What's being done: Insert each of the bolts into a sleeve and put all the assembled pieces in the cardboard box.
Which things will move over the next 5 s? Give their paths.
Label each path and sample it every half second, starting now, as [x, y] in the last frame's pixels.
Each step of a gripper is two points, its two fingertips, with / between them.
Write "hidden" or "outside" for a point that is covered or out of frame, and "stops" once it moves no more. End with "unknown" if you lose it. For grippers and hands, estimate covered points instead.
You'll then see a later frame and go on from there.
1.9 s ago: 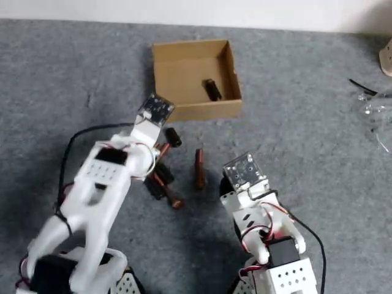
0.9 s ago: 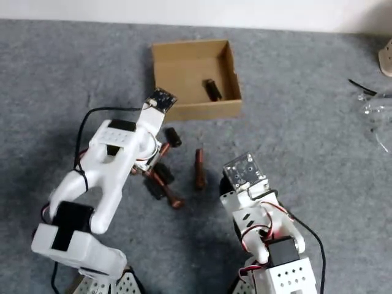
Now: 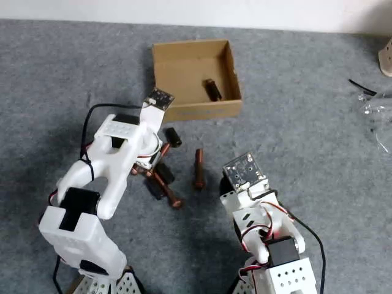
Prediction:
copper bolt: [145, 159] [138, 163] [132, 168] [118, 174] [107, 173] [109, 158] [112, 162] stops
left gripper: [141, 157]/[148, 163] [133, 161]/[138, 168] [126, 166]/[128, 174] [111, 171]/[112, 179] [101, 170]/[102, 178] [103, 156]/[104, 164] [105, 157]/[107, 170] [86, 133]/[102, 138] [83, 130]/[102, 134] [90, 140]/[105, 147] [98, 151]/[108, 160]

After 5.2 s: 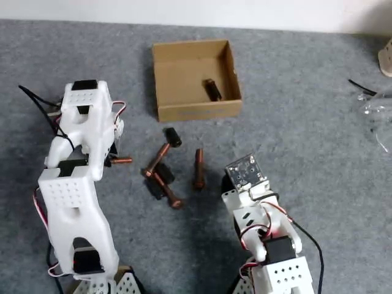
copper bolt: [112, 161] [112, 161] [111, 159] [110, 153] [96, 115] [73, 102] [62, 139] [79, 153] [121, 136] [159, 129] [162, 131]
black sleeve: [231, 178] [231, 178] [231, 178] [231, 178] [231, 178] [231, 178] [231, 178] [231, 178] [230, 178] [222, 177] [208, 176]
left gripper: [101, 155]/[109, 165] [103, 155]/[109, 165] [110, 155]/[110, 164] [112, 149]/[108, 157] [99, 111]/[94, 119] [74, 98]/[73, 104] [63, 138]/[70, 139] [81, 153]/[89, 153] [119, 135]/[128, 135] [157, 128]/[166, 127] [160, 130]/[169, 129]
right gripper: [225, 176]/[236, 172] [225, 176]/[236, 172] [225, 176]/[236, 172] [225, 176]/[236, 172] [225, 176]/[236, 172] [225, 176]/[236, 172] [225, 176]/[236, 172] [225, 176]/[236, 172] [225, 176]/[235, 172] [215, 176]/[227, 171] [200, 177]/[212, 168]

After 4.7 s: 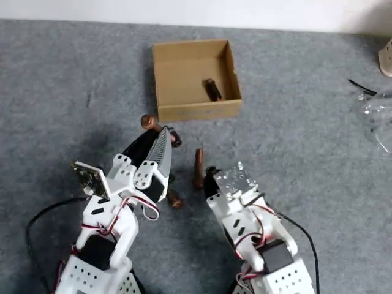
copper bolt: [159, 129] [164, 132] [168, 135] [170, 138] [171, 143] [178, 154] [180, 158] [187, 165] [196, 171] [196, 171] [199, 170]
black sleeve: [214, 176] [205, 175] [196, 175] [193, 174] [193, 174] [194, 174] [195, 173] [196, 172] [196, 172] [196, 172] [199, 170]
left gripper: [157, 128]/[166, 127] [162, 132]/[171, 131] [167, 135]/[176, 135] [168, 138]/[178, 138] [170, 143]/[178, 143] [175, 154]/[184, 154] [179, 158]/[188, 157] [181, 161]/[199, 163] [171, 159]/[206, 161] [137, 148]/[178, 140] [110, 142]/[138, 135]
right gripper: [206, 177]/[219, 170] [196, 176]/[208, 168] [186, 175]/[198, 165] [183, 174]/[195, 164] [183, 175]/[195, 165] [185, 175]/[195, 165] [186, 173]/[197, 164] [187, 172]/[198, 162] [186, 171]/[197, 161] [186, 171]/[197, 161] [188, 170]/[200, 159]

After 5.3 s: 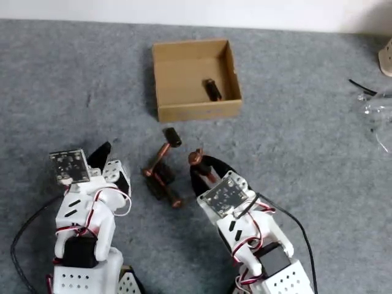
copper bolt: [203, 167] [215, 154] [216, 129] [217, 104] [217, 89] hidden hidden hidden hidden hidden [225, 90]
black sleeve: [203, 168] [216, 156] [217, 131] [218, 106] [219, 91] hidden hidden hidden hidden hidden [225, 90]
bolt assembled in black sleeve: [213, 91] [213, 91] hidden hidden hidden hidden hidden [212, 92] [209, 96] [206, 99] [204, 101]
left gripper: [108, 142]/[120, 149] [110, 138]/[115, 138] stops
right gripper: [192, 167]/[205, 157] [206, 154]/[220, 145] [208, 130]/[221, 122] [211, 107]/[223, 100] [212, 93]/[224, 87] [214, 94]/[226, 88] [215, 95]/[228, 88] [215, 93]/[231, 88] [214, 88]/[233, 85] [214, 84]/[236, 81] [206, 84]/[231, 80]

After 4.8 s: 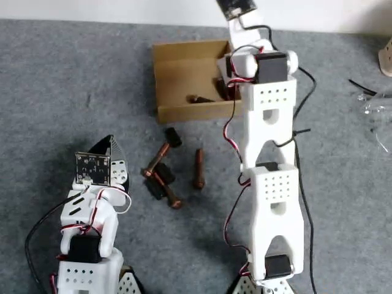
black sleeve: [173, 137] [173, 137] hidden hidden hidden [173, 137] hidden hidden hidden [186, 102] [201, 119]
right gripper: [213, 81]/[237, 80] [194, 88]/[221, 80] [161, 130]/[187, 116] [160, 140]/[183, 125] [160, 145]/[181, 131] [163, 143]/[180, 132] [167, 142]/[180, 135] [162, 133]/[173, 126] [169, 109]/[180, 102] [177, 106]/[189, 98] [194, 123]/[208, 115]

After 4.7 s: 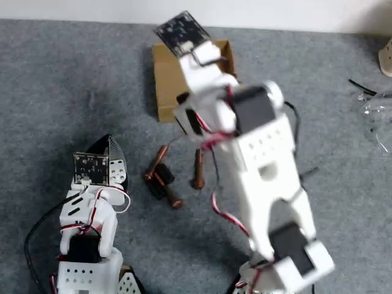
black sleeve: [186, 102] [211, 130] [236, 157] [240, 167] [240, 170] [239, 170] [242, 167] [247, 164] stops
left gripper: [107, 134]/[111, 135] [107, 134]/[111, 135] [107, 134]/[111, 135] [112, 134]/[116, 135] [116, 134]/[120, 134] [129, 129]/[135, 129] [157, 130]/[166, 131] [181, 144]/[199, 145] [187, 156]/[209, 158] [189, 162]/[206, 165] [190, 164]/[207, 167]
right gripper: [179, 107]/[193, 99] [203, 134]/[218, 126] [227, 162]/[243, 153] [232, 171]/[247, 163] [232, 174]/[245, 167] [232, 174]/[245, 167] [235, 170]/[248, 165] [239, 166]/[253, 162] stops

